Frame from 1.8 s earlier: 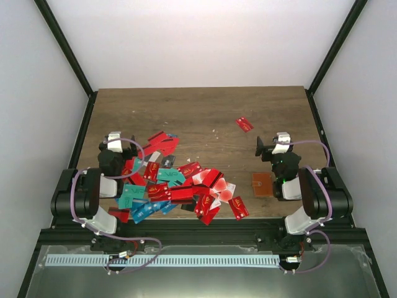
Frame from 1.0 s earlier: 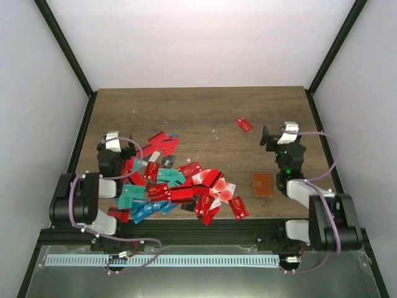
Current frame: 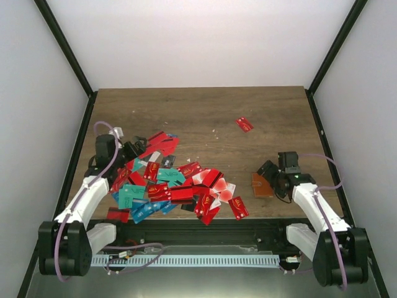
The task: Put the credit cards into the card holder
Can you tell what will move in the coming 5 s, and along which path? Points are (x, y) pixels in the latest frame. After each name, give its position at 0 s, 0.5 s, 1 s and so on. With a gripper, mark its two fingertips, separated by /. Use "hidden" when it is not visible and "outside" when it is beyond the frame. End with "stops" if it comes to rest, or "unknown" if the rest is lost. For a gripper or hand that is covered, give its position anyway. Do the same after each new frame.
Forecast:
brown leather card holder: (262, 184) (261, 183) (255, 178) (251, 175) (244, 170) (230, 157) (217, 149) (211, 153) (211, 154) (214, 154) (216, 153)
robot's left gripper: (131, 148)/(146, 139) (144, 153)/(160, 146) (156, 153)/(172, 150) (159, 154)/(175, 151) (153, 150)/(171, 146) (175, 146)/(187, 148) (197, 150)/(203, 155) (206, 150)/(206, 151) (206, 155)/(206, 155) (208, 159)/(208, 160) (197, 146)/(206, 151)
robot's right gripper: (260, 169)/(276, 186) (255, 176)/(269, 192) (253, 177)/(263, 188) (254, 180)/(257, 184) (250, 177)/(251, 178) (236, 158)/(236, 158) (226, 155)/(226, 155) (221, 157)/(222, 156) (218, 159)/(221, 153) (214, 165)/(214, 164) (216, 158)/(216, 158)

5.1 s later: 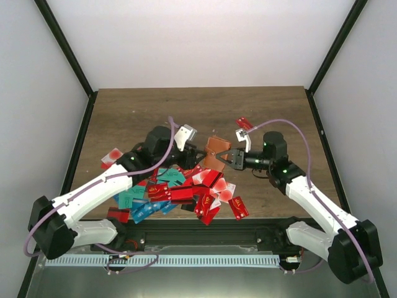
brown leather card holder: (216, 153) (218, 155) (218, 156) (218, 157) (219, 159) (218, 159) (216, 158) (215, 158) (215, 158) (213, 161) (216, 157)
robot's left gripper: (197, 148)/(206, 154) (198, 150)/(211, 159) (201, 150)/(215, 161) (200, 147)/(215, 157) (169, 130)/(185, 134) (176, 142)/(191, 149) (197, 156)/(207, 163) (202, 153)/(206, 156) (204, 152)/(204, 152) (207, 156)/(207, 156) (211, 150)/(211, 150)
robot's right gripper: (216, 156)/(217, 156) (218, 157)/(219, 157) (217, 159)/(218, 159) (218, 158)/(218, 158) (218, 161)/(219, 161) (218, 161)/(219, 161) (216, 160)/(217, 160) (215, 159)/(216, 160) (215, 158)/(216, 159) (214, 163)/(220, 165) (217, 158)/(227, 162)

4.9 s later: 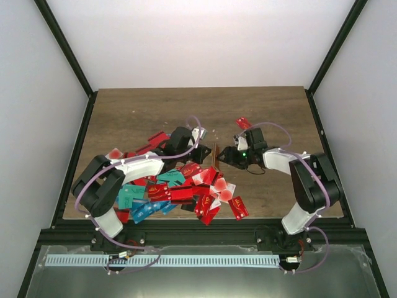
brown leather card holder: (215, 158) (218, 156) (217, 155) (220, 151) (221, 152) (227, 155) (222, 154) (218, 153) (216, 151) (214, 150) (212, 150)
robot's left gripper: (211, 151)/(211, 151) (212, 149)/(212, 149) (213, 150)/(213, 150) (218, 142)/(218, 142) (221, 144)/(222, 144) (219, 141)/(219, 142) (217, 144)/(217, 144) (213, 141)/(213, 141) (204, 139)/(206, 139) (187, 140)/(193, 141) (182, 142)/(189, 143)
robot's right gripper: (217, 158)/(227, 162) (218, 153)/(226, 156) (221, 154)/(228, 156) (224, 155)/(230, 158) (224, 153)/(228, 155) (231, 149)/(235, 151) (226, 154)/(228, 156) (217, 151)/(219, 153) (216, 150)/(218, 151) (216, 149)/(218, 150) (213, 147)/(215, 148)

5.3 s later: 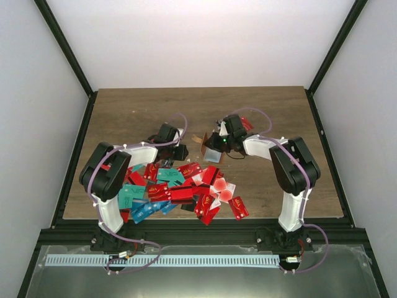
robot's left gripper: (181, 152)/(188, 153) (179, 154)/(187, 155) (188, 150)/(199, 152) (197, 150)/(198, 150) (196, 151)/(196, 151) (197, 155)/(197, 155) (200, 156)/(200, 156) (205, 159)/(206, 159) (195, 160)/(203, 158) (178, 173)/(188, 172) (182, 195)/(192, 195)
robot's right gripper: (205, 144)/(208, 145) (201, 146)/(204, 147) (201, 146)/(204, 147) (202, 147)/(205, 147) (209, 145)/(214, 146) (211, 149)/(216, 151) (207, 148)/(212, 150) (202, 145)/(207, 147) (204, 149)/(209, 151) (204, 151)/(209, 153) (210, 155)/(215, 156)

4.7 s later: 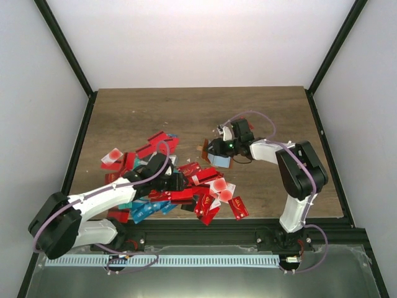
red card with black stripe: (208, 214) (208, 214) (208, 214) (208, 214) (209, 214) (209, 213) (210, 211) (210, 208) (211, 207) (213, 205) (214, 204)
red VIP card: (204, 204) (204, 204) (204, 204) (204, 204) (204, 204) (204, 204) (205, 203) (206, 200) (208, 196) (212, 188) (214, 183)
robot's left gripper: (178, 182)/(189, 182) (184, 207)/(194, 209) (188, 223)/(196, 223) (195, 224)/(201, 222) (205, 223)/(211, 221) (204, 221)/(209, 219) (204, 220)/(208, 219) (206, 215)/(208, 214) (208, 213)/(208, 213) (209, 210)/(209, 210) (208, 210)/(208, 210)
robot's right gripper: (205, 150)/(210, 151) (210, 164)/(216, 165) (211, 187)/(216, 187) (210, 202)/(215, 202) (209, 207)/(213, 207) (209, 207)/(213, 207) (211, 208)/(215, 209) (213, 210)/(217, 210) (214, 210)/(218, 211) (215, 204)/(221, 205) (221, 208)/(228, 212)

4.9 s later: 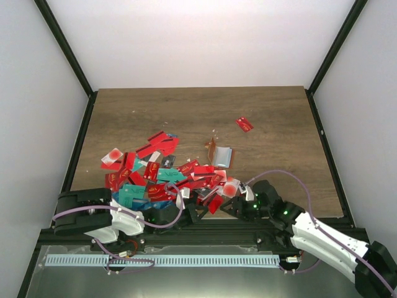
red card with black stripe: (213, 204) (215, 204) (218, 204) (218, 198) (221, 181) (234, 154) (230, 149) (223, 148) (218, 145) (216, 145) (215, 145)
robot's left gripper: (208, 210)/(208, 210) (210, 210)/(210, 210) (212, 210)/(212, 210) (212, 209)/(212, 209) (209, 198)/(214, 197) (202, 163)/(210, 163) (208, 159)/(214, 160) (205, 159)/(205, 159) (200, 160)/(208, 161) (201, 149)/(208, 150) (203, 153)/(203, 153)
robot's right gripper: (221, 208)/(227, 212) (218, 204)/(224, 208) (218, 201)/(222, 205) (219, 198)/(219, 198) (221, 181)/(221, 181) (235, 153)/(235, 153) (230, 148)/(230, 148) (223, 148)/(223, 148) (218, 144)/(218, 144) stops

